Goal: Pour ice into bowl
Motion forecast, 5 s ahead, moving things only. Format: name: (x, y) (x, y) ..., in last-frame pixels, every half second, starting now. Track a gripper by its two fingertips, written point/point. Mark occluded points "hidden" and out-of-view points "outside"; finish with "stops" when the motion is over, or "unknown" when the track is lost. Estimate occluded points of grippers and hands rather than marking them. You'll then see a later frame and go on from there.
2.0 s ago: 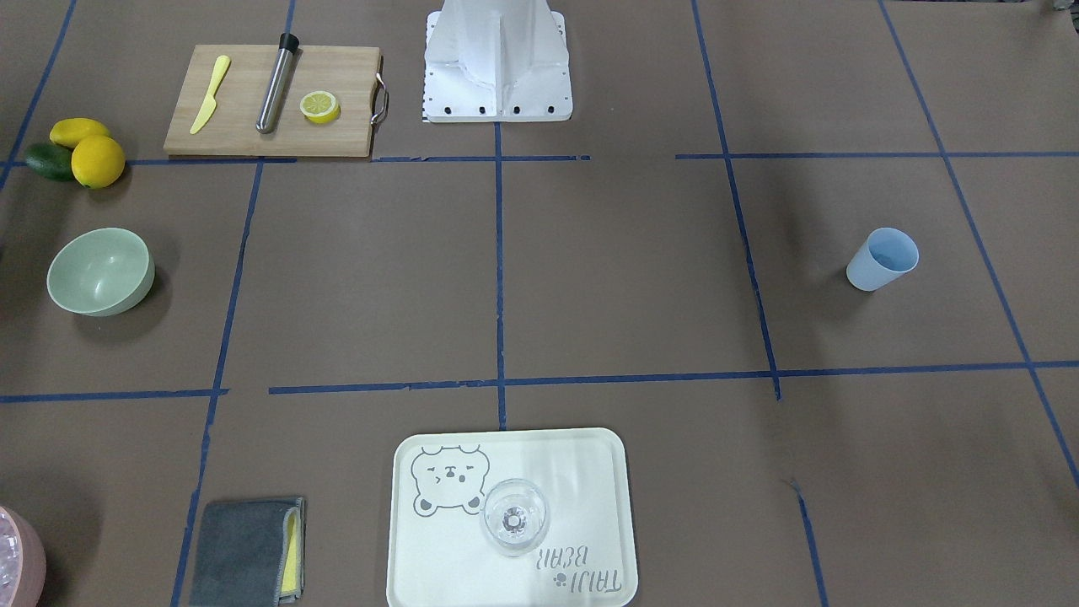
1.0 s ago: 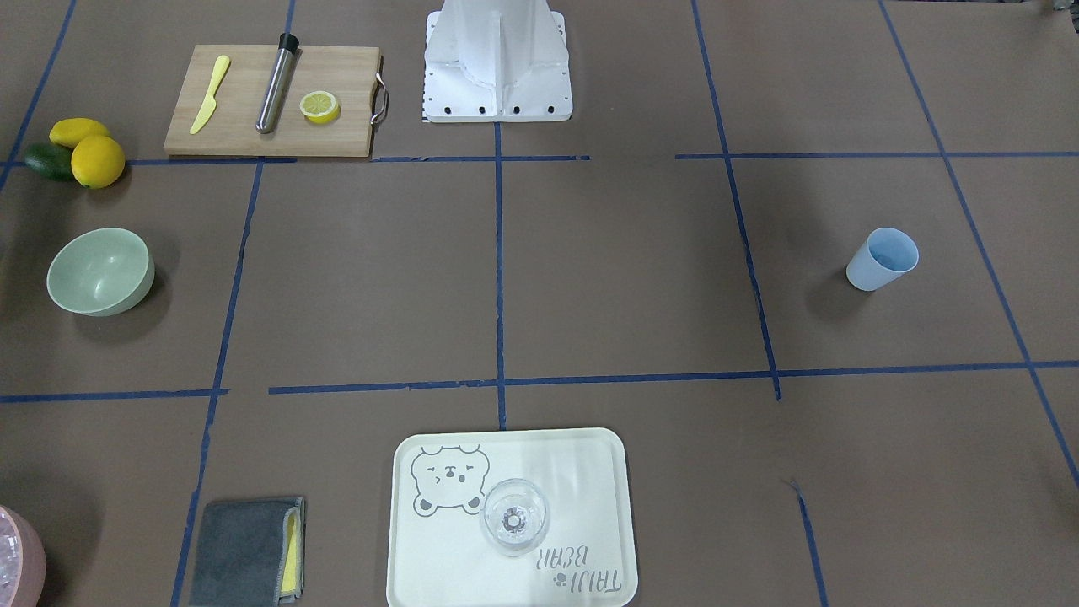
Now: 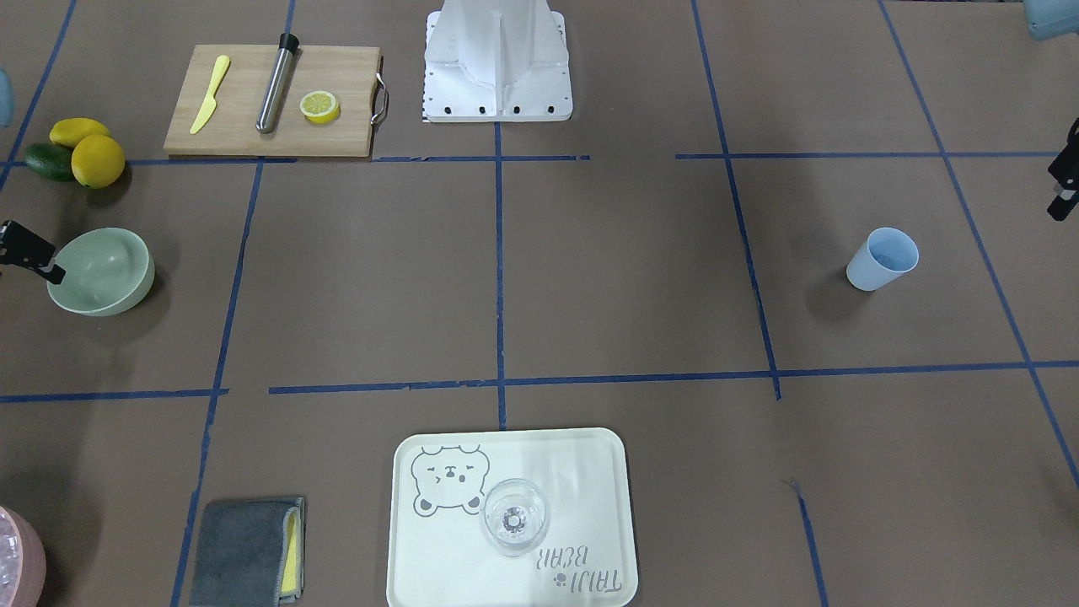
light green bowl: (101, 271) (101, 271) (101, 271) (114, 263) (132, 251) (207, 241) (364, 233) (520, 226) (578, 239) (615, 258) (631, 266)
robot's left gripper: outside/(1056, 217) outside/(1030, 222) outside/(1008, 222) (1072, 229)/(997, 222) (1010, 226)/(938, 220) (942, 194)/(879, 189) (937, 184)/(876, 180) (913, 184)/(855, 184) (903, 188)/(847, 191) (912, 197)/(858, 200) (917, 212)/(864, 217)
robot's right gripper: (59, 280)/outside (78, 263)/(21, 264) (87, 266)/(38, 266) (83, 274)/(53, 273) (87, 264)/(85, 264) (158, 250)/(156, 250) (347, 241)/(345, 241) (485, 219)/(482, 218) (570, 245)/(567, 244) (590, 256)/(587, 255) (611, 250)/(585, 245)

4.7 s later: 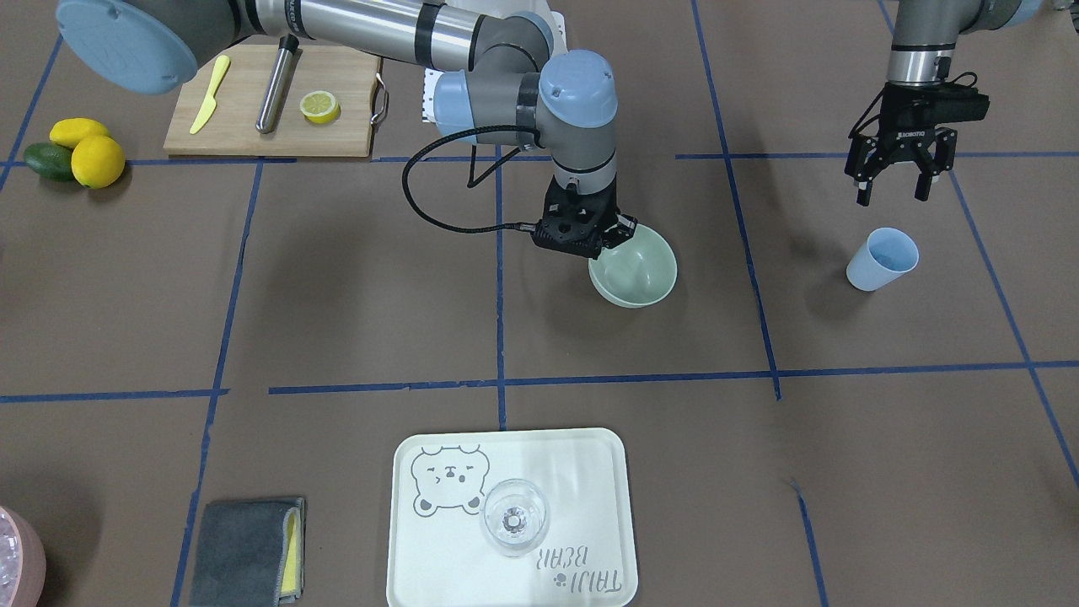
light blue cup: (882, 260) (882, 260) (882, 260) (882, 260) (882, 260) (884, 260) (886, 260) (872, 258) (835, 253) (795, 252) (755, 254)
robot's left gripper: (918, 201)/(864, 205) (911, 224)/(858, 229) (916, 235)/(863, 241) (904, 253)/(851, 260) (904, 261)/(851, 268) (900, 270)/(848, 275) (898, 271)/(849, 275) (889, 273)/(850, 274) (853, 269)/(809, 266) (801, 279)/(755, 275) (776, 271)/(730, 269)
robot's right gripper: (593, 254)/(588, 253) (619, 244)/(576, 235) (610, 227)/(551, 211) (577, 220)/(517, 203) (560, 222)/(500, 206) (544, 218)/(483, 201) (532, 214)/(471, 198) (511, 208)/(451, 193) (465, 194)/(405, 183) (449, 204)/(388, 197) (440, 218)/(379, 210)

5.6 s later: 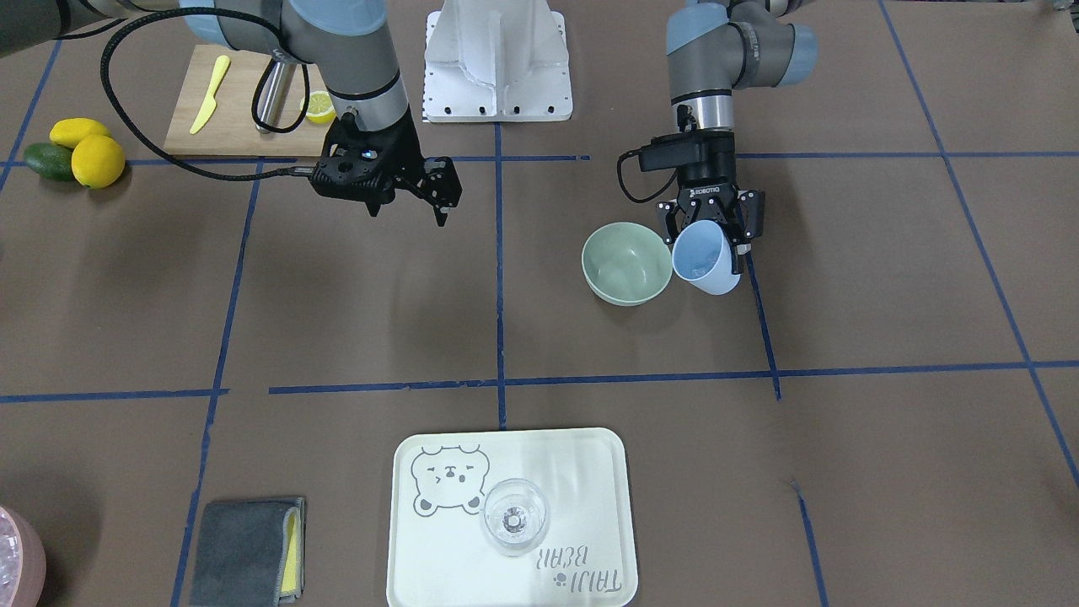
light blue cup: (706, 256) (679, 243) (663, 238) (675, 238) (688, 239) (699, 239) stops
robot's left gripper: (737, 274)/(694, 275) (710, 259)/(675, 263) (690, 246)/(669, 252) (702, 248)/(690, 252) (709, 249)/(705, 251) (715, 248)/(715, 248) (714, 246)/(715, 246) (711, 245)/(714, 247) (712, 245)/(715, 248) (712, 243)/(711, 247) (722, 240)/(708, 250)
robot's right gripper: (440, 221)/(378, 213) (440, 224)/(379, 216) (454, 234)/(394, 228) (464, 236)/(404, 231) stops

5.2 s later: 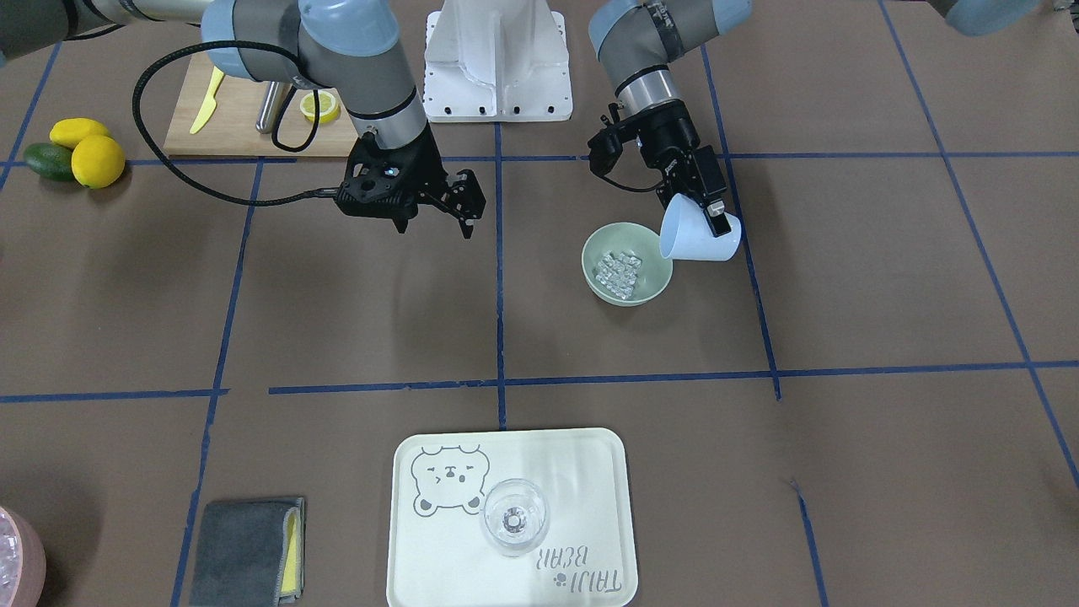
light blue cup: (696, 231) (741, 234) (785, 238) (824, 240) (854, 242) (872, 246) (884, 251) stops
robot's left gripper: (724, 237)/(706, 248) (766, 245)/(735, 253) (811, 257)/(774, 257) (858, 256)/(815, 254) (878, 259)/(833, 257) (885, 264)/(845, 263) (897, 268)/(858, 268) (911, 264)/(855, 264) (908, 252)/(852, 250) (929, 230)/(871, 226) (958, 230)/(893, 221)
robot's right gripper: (466, 234)/(406, 229) (466, 233)/(406, 229) (465, 233)/(406, 228) (465, 233)/(405, 228) (465, 233)/(405, 228) (465, 232)/(405, 227) (465, 228)/(405, 224) (465, 227)/(405, 223) (465, 227)/(405, 222) (469, 224)/(409, 220) (499, 227)/(440, 223)

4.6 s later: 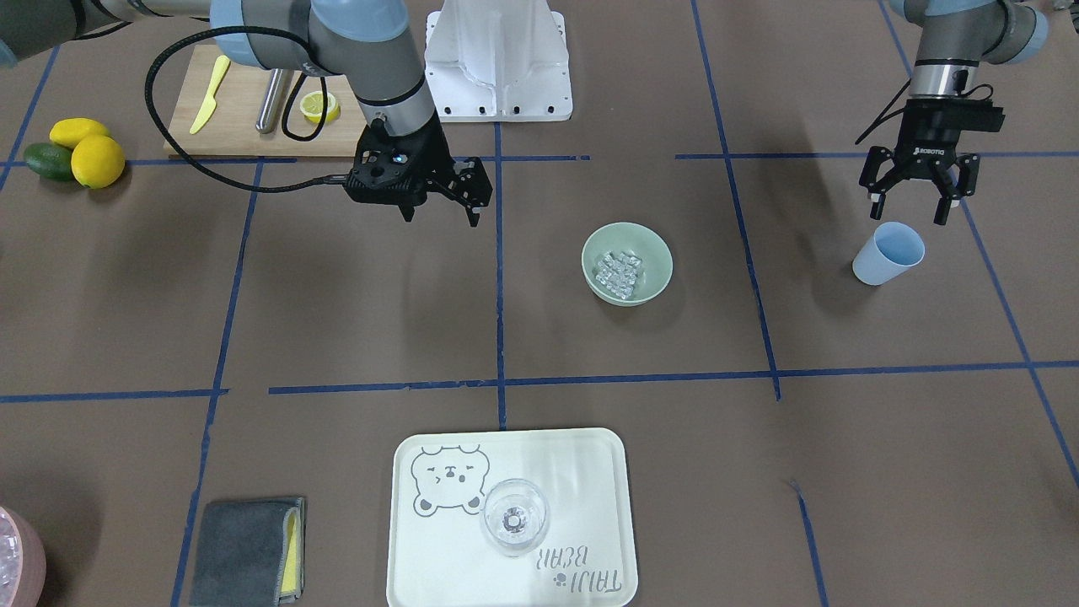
light green bowl: (627, 265) (627, 265) (627, 265) (627, 265) (623, 263) (618, 262) (550, 252) (393, 258) (236, 266) (160, 269) (121, 269)
clear ice cubes: (617, 275) (617, 275) (617, 275) (617, 275) (613, 274) (609, 272) (546, 260) (401, 265) (255, 271) (181, 274) (142, 274)
robot's left gripper: (935, 226)/(875, 222) (962, 239)/(896, 229) (1009, 276)/(935, 265) (1032, 283)/(956, 273) (1043, 274)/(969, 260) (1041, 269)/(969, 254) (1042, 253)/(977, 234) outside/(1056, 235) outside stops
robot's right gripper: (471, 223)/(412, 219) (507, 232)/(447, 227) (567, 255)/(507, 250) (611, 266)/(553, 263) (602, 262)/(563, 260) (586, 264)/(583, 264) (506, 255)/(503, 255) (355, 264)/(352, 264) (195, 276)/(192, 276) (90, 265)/(87, 265) (65, 268)/(51, 266)

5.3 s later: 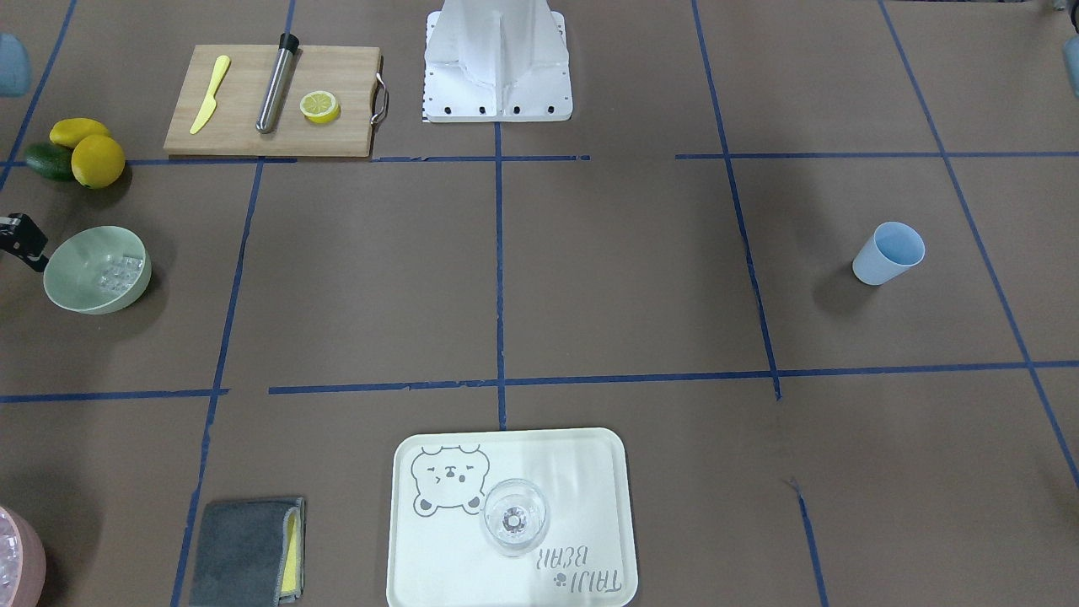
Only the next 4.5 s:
robot's right gripper: (40, 268)/outside outside outside outside outside outside outside outside stops

